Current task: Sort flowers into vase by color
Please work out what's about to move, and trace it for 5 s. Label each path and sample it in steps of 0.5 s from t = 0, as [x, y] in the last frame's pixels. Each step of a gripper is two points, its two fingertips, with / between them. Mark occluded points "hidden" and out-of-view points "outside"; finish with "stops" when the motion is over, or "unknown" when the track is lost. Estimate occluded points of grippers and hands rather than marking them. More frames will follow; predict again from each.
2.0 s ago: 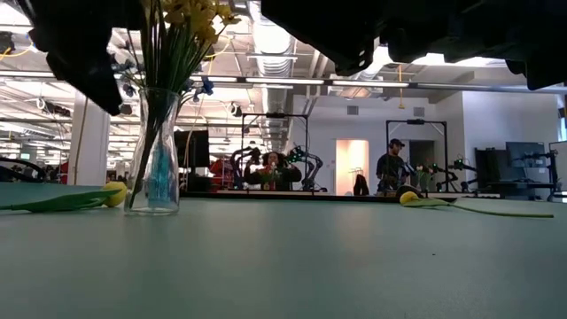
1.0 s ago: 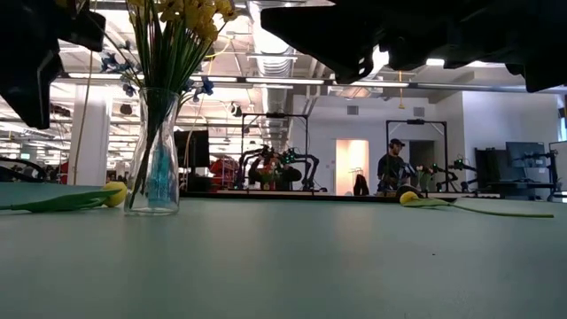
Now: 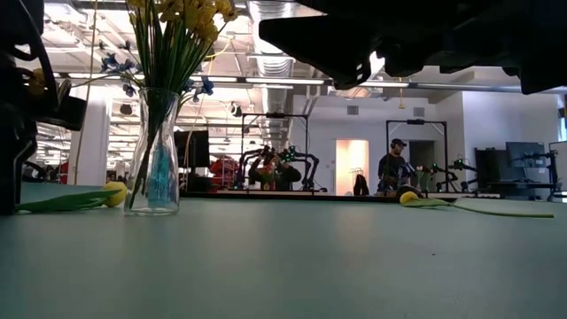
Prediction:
yellow tulip: [62, 200] [80, 188] [93, 113] [106, 39] [111, 5] [115, 6] [128, 27] [119, 15] [119, 16] hidden hidden
robot's left gripper: [0, 219]/outside [25, 196]/[25, 196] [85, 122]/[85, 122] [144, 29]/[144, 29] outside outside [130, 31]/[130, 31] outside outside outside outside
robot's right gripper: outside/[256, 36] outside/[254, 43] outside/[254, 46] outside/[254, 47] stops

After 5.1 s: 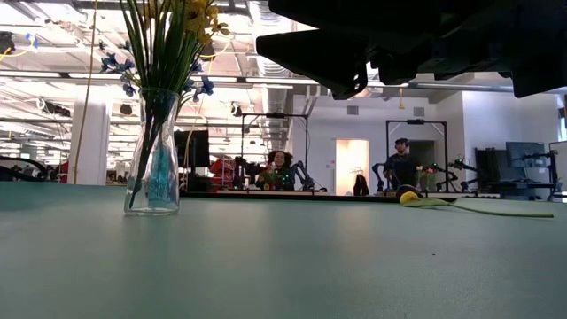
robot's right gripper: [264, 2]/[254, 50] [264, 2]/[254, 50] [265, 4]/[254, 51] [266, 3]/[255, 51] [267, 7]/[255, 54] [266, 11]/[255, 56] [266, 22]/[255, 63] stops

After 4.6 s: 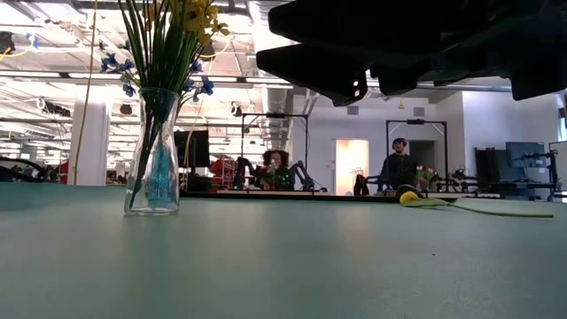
yellow tulip: hidden hidden [151, 13] [150, 15] [150, 19] [148, 24] [146, 30] [147, 25] [149, 19] [151, 31] [152, 33]
robot's left gripper: outside outside outside outside outside outside [169, 3]/[169, 3] outside outside outside outside
robot's right gripper: [264, 24]/[254, 65] [267, 32]/[256, 70] [263, 38]/[254, 76] [263, 38]/[254, 76] [265, 51]/[256, 86] [263, 61]/[255, 93] [268, 54]/[256, 90] [273, 48]/[258, 87] [274, 48]/[259, 86] [279, 28]/[260, 74] [267, 4]/[254, 48]

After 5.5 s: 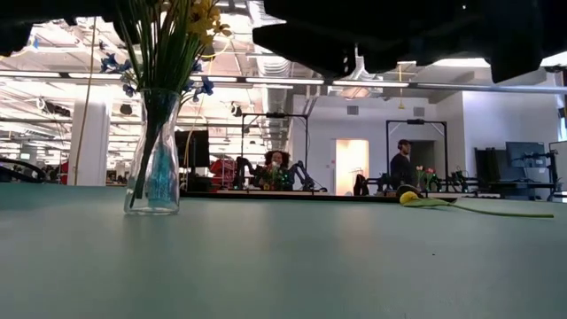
yellow tulip: [153, 49] [154, 57] [157, 78] [158, 90] [158, 92] [157, 92] stops
yellow tulip: [465, 206] [465, 206] [465, 206] [465, 206] [465, 206] [465, 206] [465, 206] [465, 206] [441, 205] [394, 109] [319, 59]
robot's left gripper: outside outside [171, 30]/[171, 30] [172, 59]/[172, 59] [171, 71]/[171, 71] [171, 73]/[171, 72] [172, 73]/[172, 73] [171, 72]/[171, 72] [170, 79]/[170, 79] [172, 78]/[168, 71] [166, 48]/[160, 34]
robot's right gripper: [261, 4]/[251, 39] [264, 23]/[252, 53] [265, 21]/[257, 50] [312, 11]/[309, 35] [392, 133]/[409, 134] [439, 191]/[460, 185] [458, 204]/[480, 196] [436, 212]/[460, 208] [442, 221]/[450, 219] [393, 151]/[394, 151] outside

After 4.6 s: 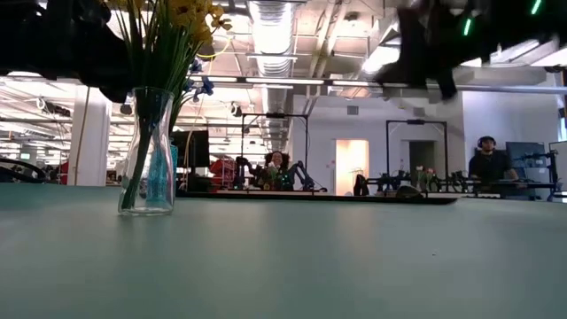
yellow tulip: [152, 94] [152, 94] [152, 94] [152, 94] [152, 94] [152, 94] [152, 94] [153, 94] [155, 94] [166, 94] [169, 94]
yellow tulip: [381, 82] [296, 51] [211, 19] [173, 8] [168, 11] [163, 14] [160, 17] [159, 19] [159, 22] [161, 25] [164, 23]
clear glass vase: [149, 153] [149, 153] [149, 153] [149, 153] [149, 153] [150, 153] [150, 153] [152, 153] [154, 153] [170, 154] [172, 154]
robot's left gripper: [171, 74]/[167, 63] [162, 38]/[156, 21] [160, 39]/[153, 22] [160, 46]/[155, 31] [160, 47]/[155, 30] [160, 47]/[155, 31] [160, 46]/[153, 30] [159, 48]/[152, 33] stops
robot's right gripper: [370, 100]/[371, 100] outside outside outside outside outside outside outside outside outside outside

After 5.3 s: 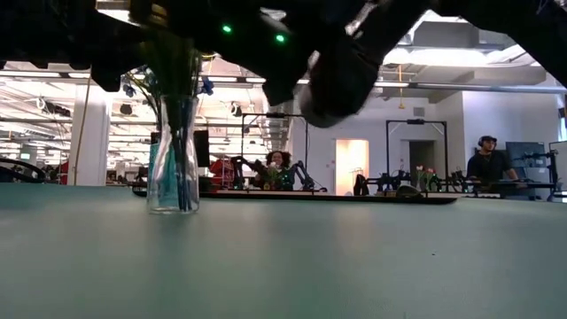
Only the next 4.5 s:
yellow tulip: [177, 96] [199, 97] [209, 96] stops
yellow tulip: [170, 25] [193, 31] [204, 34] [204, 31] [208, 47] [216, 57] [212, 57] [211, 76] stops
clear glass vase: [175, 156] [200, 157] [206, 155] stops
yellow flower bunch: [174, 74] [196, 77] [207, 76] stops
robot's left gripper: [159, 52]/[151, 37] [160, 53]/[153, 38] [160, 53]/[153, 38] [160, 54]/[153, 38] [160, 55]/[153, 39] [160, 62]/[154, 47] [160, 63]/[154, 49] [161, 72]/[154, 59] [161, 110]/[152, 102] [171, 75]/[163, 65]
robot's right gripper: outside [185, 25]/[186, 25] [197, 39]/[203, 41] [198, 37]/[205, 39] [191, 59]/[215, 63] [198, 64]/[228, 63] [203, 54]/[236, 51] outside outside [346, 1]/[349, 16]

